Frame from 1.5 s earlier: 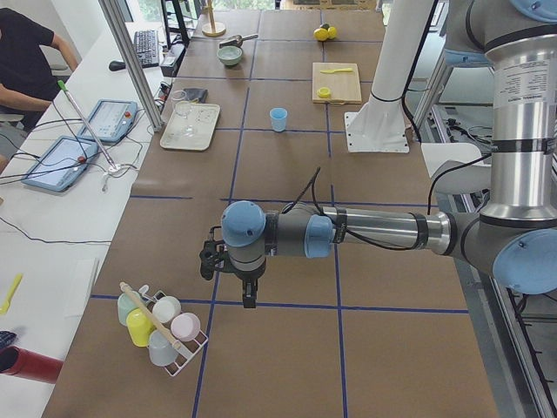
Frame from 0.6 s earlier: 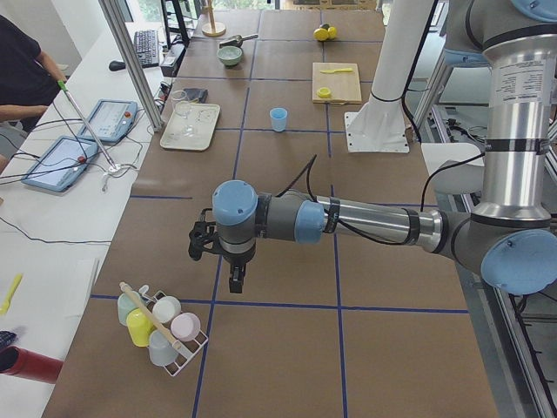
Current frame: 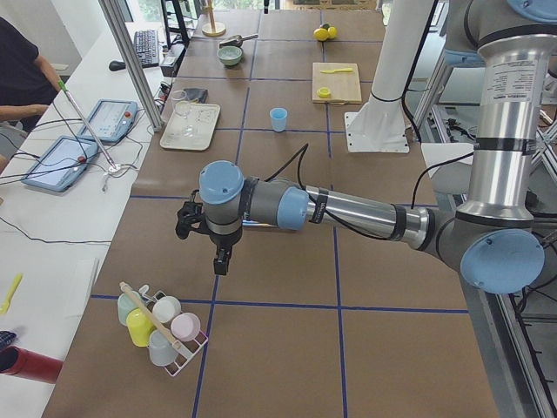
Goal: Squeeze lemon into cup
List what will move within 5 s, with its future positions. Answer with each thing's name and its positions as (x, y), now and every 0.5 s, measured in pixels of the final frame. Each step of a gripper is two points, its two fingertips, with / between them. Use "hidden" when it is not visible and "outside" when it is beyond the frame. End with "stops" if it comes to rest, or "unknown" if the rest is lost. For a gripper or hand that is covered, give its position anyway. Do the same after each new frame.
robot's right gripper: (268, 16)/(268, 11) (269, 34)/(271, 27) (286, 55)/(288, 48) (307, 80)/(309, 71) (318, 91)/(318, 82) (322, 98)/(322, 89) stops

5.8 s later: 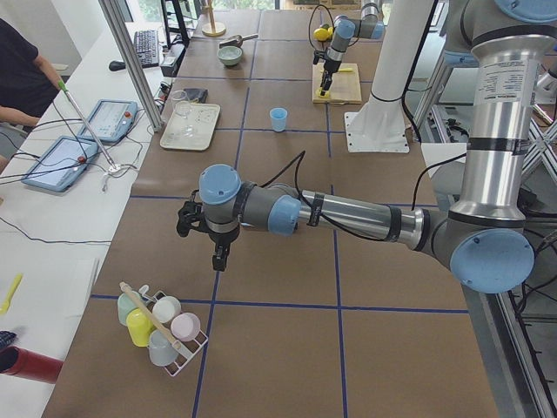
yellow lemon slice: (324, 92) (322, 91) (320, 91) (319, 90) (313, 86) (307, 82) (296, 90) (285, 99) (277, 104) hidden hidden
robot's left gripper: (222, 265)/(230, 237) (222, 264)/(229, 236) (222, 264)/(229, 235) (222, 263)/(229, 234) (221, 262)/(228, 233) (219, 260)/(227, 232) (219, 260)/(226, 231) (219, 260)/(227, 232) (219, 259)/(227, 231) (219, 259)/(227, 231) (215, 253)/(223, 225)
robot's right gripper: (323, 98)/(322, 91) (322, 96)/(321, 90) (319, 93)/(319, 89) (317, 91)/(317, 87) (315, 89)/(315, 85) (306, 82)/(307, 79) (293, 82)/(294, 78) (281, 99)/(283, 94) (274, 110)/(276, 104) (276, 112)/(278, 105) (276, 108)/(280, 99)

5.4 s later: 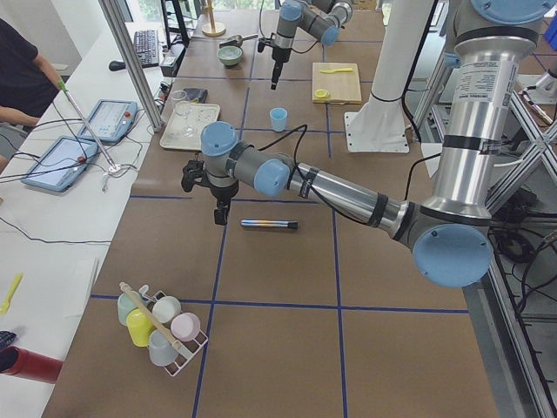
robot's left gripper: (222, 225)/(229, 199) (243, 204)/(248, 181) (251, 210)/(256, 190) (254, 227)/(259, 207) (254, 229)/(259, 210) (254, 230)/(259, 212) (254, 234)/(259, 215) (255, 234)/(259, 217) (256, 230)/(257, 221) stops
robot's right gripper: (275, 93)/(277, 85) (269, 77)/(270, 68) (266, 64)/(267, 56) (268, 60)/(268, 52) (268, 59)/(268, 52) (267, 59)/(268, 51) (267, 58)/(267, 51) stops

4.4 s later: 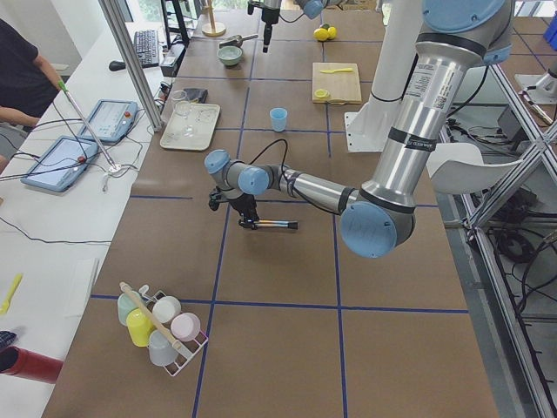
steel muddler with black tip: (269, 224) (266, 219) (263, 215) (250, 197) (228, 168) (219, 137) (219, 105) (231, 87) (245, 82) (259, 78) (266, 80)
robot's left gripper: (256, 229)/(257, 220) (255, 230)/(257, 222) (254, 225)/(255, 219) (234, 202)/(236, 196) (207, 163)/(210, 158) (201, 119)/(205, 114) (205, 90)/(208, 85) (224, 79)/(227, 74) (251, 69)/(253, 64) (261, 65)/(263, 61) (261, 71)/(264, 67)
robot's right gripper: (266, 55)/(267, 48) (266, 54)/(267, 47) (266, 53)/(267, 46) (266, 51)/(267, 44) (267, 50)/(269, 43) (267, 46)/(269, 39) (265, 35)/(265, 27) (265, 24)/(265, 15) (268, 14)/(266, 7) stops

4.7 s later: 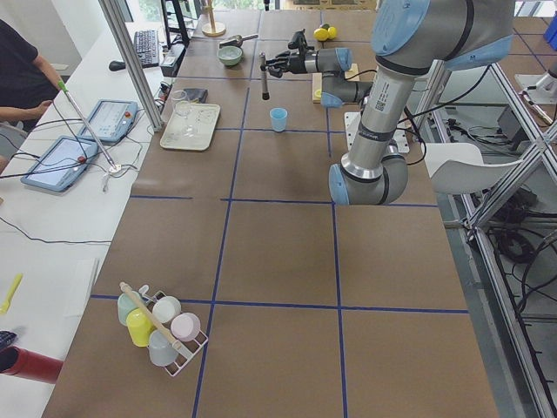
steel muddler with black tip: (264, 77) (268, 81) (272, 86) (274, 91) (276, 96) (276, 100) (277, 102) (277, 101) (277, 101) (275, 94) (274, 87)
robot's left gripper: (261, 68)/(263, 64) (262, 72)/(264, 68) (267, 78)/(270, 74) (273, 84)/(275, 80) (273, 88)/(275, 84) (273, 91)/(276, 88) (273, 94)/(276, 91) (273, 96)/(275, 93) (273, 92)/(276, 88) (274, 74)/(277, 70) (272, 70)/(276, 66)

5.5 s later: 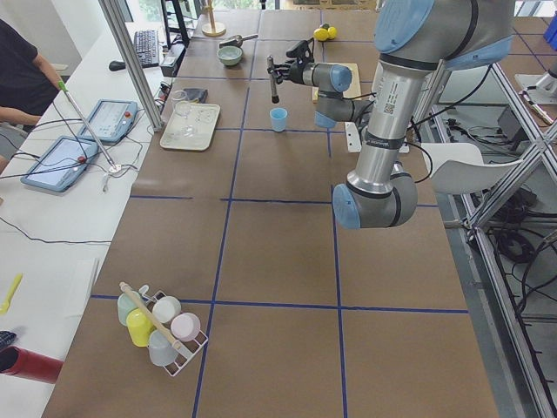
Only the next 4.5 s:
steel muddler with black tip: (272, 80) (271, 93) (270, 107) (279, 126) (289, 145) (292, 163) (289, 181) (285, 197) (279, 208) (274, 219)
robot's left gripper: (268, 74)/(272, 70) (260, 90)/(265, 87) (260, 97)/(264, 93) (269, 114)/(272, 109) (277, 138)/(279, 134) (284, 161)/(286, 157) (282, 185)/(284, 181) (257, 205)/(258, 200) (256, 217)/(256, 212) (257, 223)/(258, 218)

